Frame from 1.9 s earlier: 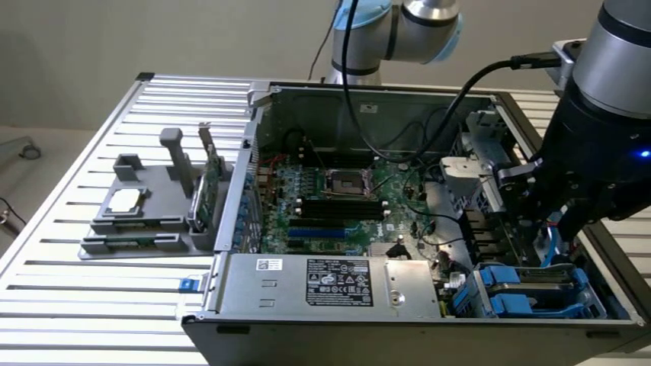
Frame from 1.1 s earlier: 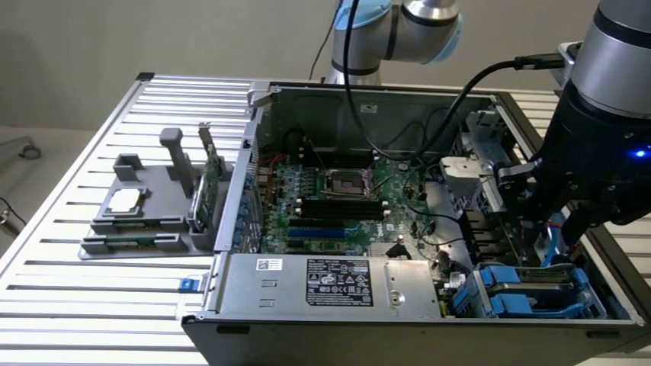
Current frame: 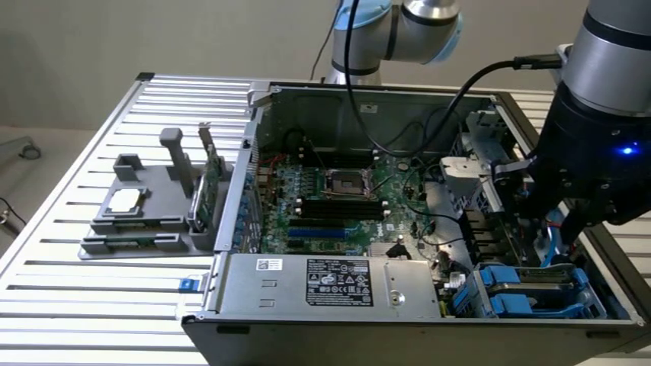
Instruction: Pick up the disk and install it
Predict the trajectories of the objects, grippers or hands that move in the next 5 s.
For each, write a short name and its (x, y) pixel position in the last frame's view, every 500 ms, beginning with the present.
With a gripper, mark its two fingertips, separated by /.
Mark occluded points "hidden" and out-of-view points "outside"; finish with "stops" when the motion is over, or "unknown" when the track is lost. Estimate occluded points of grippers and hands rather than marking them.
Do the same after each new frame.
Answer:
gripper: (563, 236)/(528, 233) (561, 234)/(527, 231) (562, 233)/(527, 230) (556, 233)/(533, 231) (548, 233)/(541, 232) (548, 233)/(541, 232) (546, 233)/(539, 232) (546, 230)/(538, 229) (548, 230)/(540, 229) (549, 234)/(542, 232) (551, 238)/(543, 236)

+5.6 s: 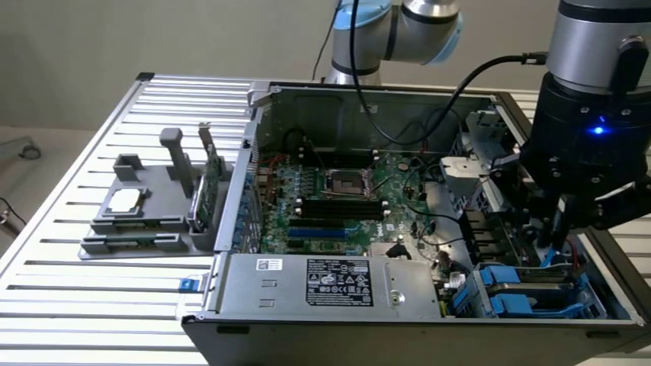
gripper: (553, 242)/(545, 241) (551, 244)/(543, 242) (548, 247)/(540, 246) (545, 251)/(538, 249) (547, 252)/(535, 249) (553, 254)/(529, 248) (555, 258)/(531, 251) (558, 263)/(533, 256) (561, 269)/(536, 261) stops

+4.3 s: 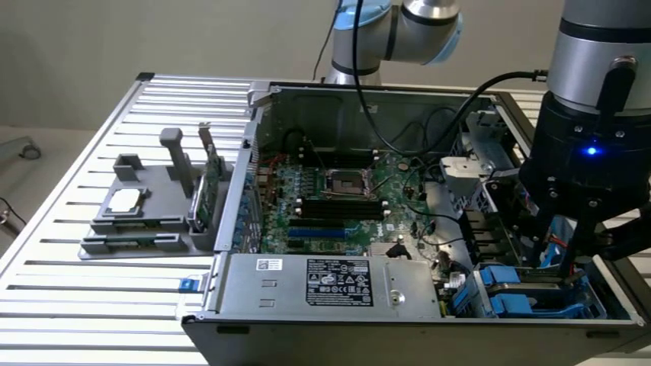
gripper: (561, 269)/(536, 261) (561, 269)/(536, 261) (561, 270)/(536, 261) (561, 270)/(536, 261) (562, 270)/(538, 262) (565, 270)/(540, 262) (571, 274)/(546, 265) (578, 280)/(553, 271) (577, 286)/(552, 277) (573, 291)/(548, 280) (572, 292)/(548, 281)

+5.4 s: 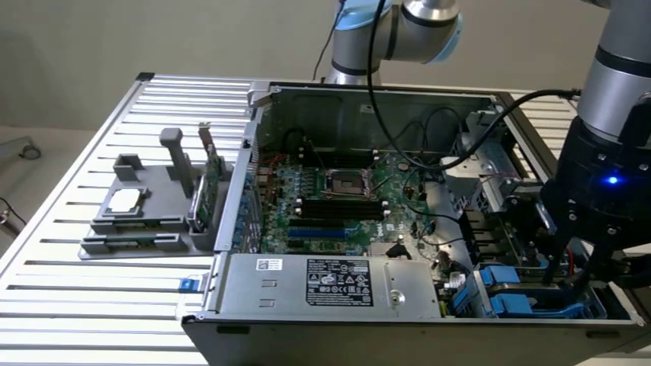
gripper: (575, 290)/(550, 279) (580, 285)/(555, 273) (581, 279)/(556, 268) (582, 274)/(558, 262) (583, 272)/(559, 259) (580, 273)/(557, 260) (581, 277)/(557, 263) (583, 277)/(559, 263) (583, 276)/(560, 262) (584, 284)/(561, 269) (580, 291)/(558, 276)

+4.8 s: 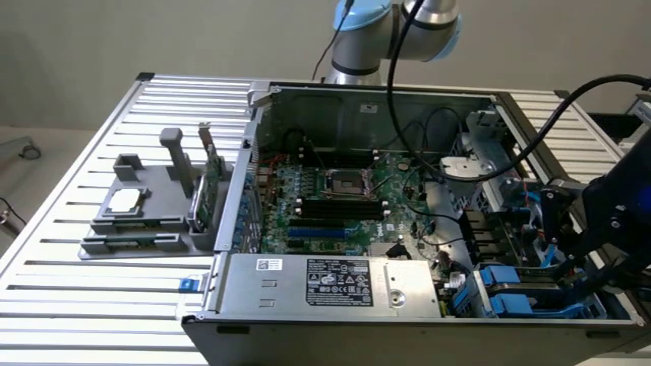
gripper: (582, 288)/(559, 273) (577, 294)/(555, 278) (572, 299)/(552, 282) (571, 300)/(552, 283) (570, 299)/(551, 281) (568, 297)/(550, 278) (567, 294)/(550, 276) (570, 291)/(554, 273) stops

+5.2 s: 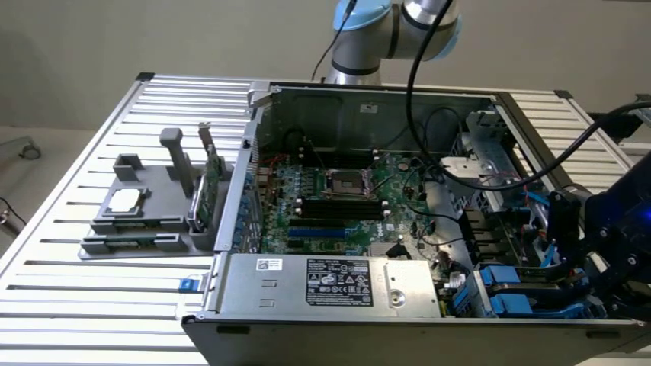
gripper: (572, 296)/(556, 277) (570, 294)/(554, 276) (568, 289)/(553, 271) (571, 291)/(556, 272) (571, 291)/(557, 274) (568, 287)/(561, 279) (567, 287)/(561, 279) (564, 286)/(558, 278) (563, 283)/(557, 276) (560, 281)/(554, 274) (556, 280)/(550, 273)

